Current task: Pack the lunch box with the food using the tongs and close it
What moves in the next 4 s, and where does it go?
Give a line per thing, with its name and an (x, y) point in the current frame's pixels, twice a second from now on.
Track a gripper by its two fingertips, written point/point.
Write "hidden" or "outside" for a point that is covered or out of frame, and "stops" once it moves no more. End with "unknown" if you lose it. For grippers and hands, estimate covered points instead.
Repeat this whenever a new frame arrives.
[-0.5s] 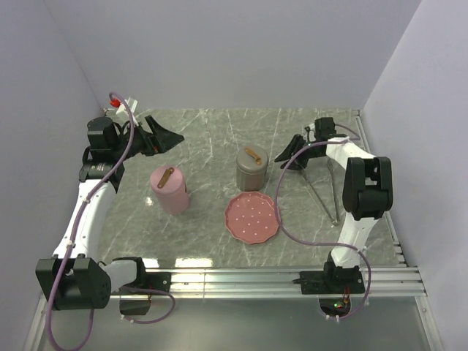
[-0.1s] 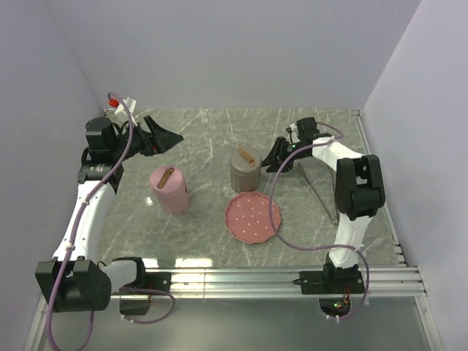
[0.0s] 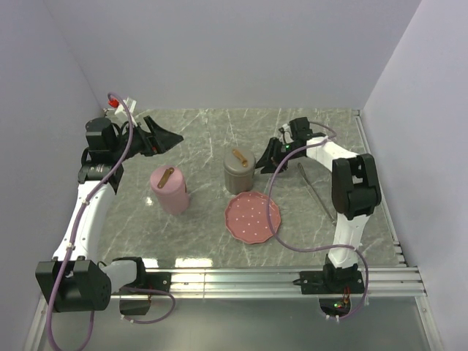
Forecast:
gray lidded container with brown strap: (239, 171) (227, 173) (215, 176) (214, 176) (211, 182) (208, 189) stops
robot's left gripper: (168, 139)/(182, 137) (168, 140)/(181, 138) (155, 137)/(169, 132) (147, 140)/(159, 133) (147, 148)/(158, 140) (143, 147)/(157, 140) (124, 141)/(146, 138) (120, 146)/(144, 147) (121, 153)/(145, 159)
robot's right gripper: (255, 168)/(260, 172) (231, 177)/(236, 180) (238, 153)/(242, 156) (218, 158)/(222, 161) (205, 174)/(209, 177) (211, 159)/(218, 162) (272, 131)/(287, 135) (291, 164)/(311, 162) (295, 173)/(316, 171)

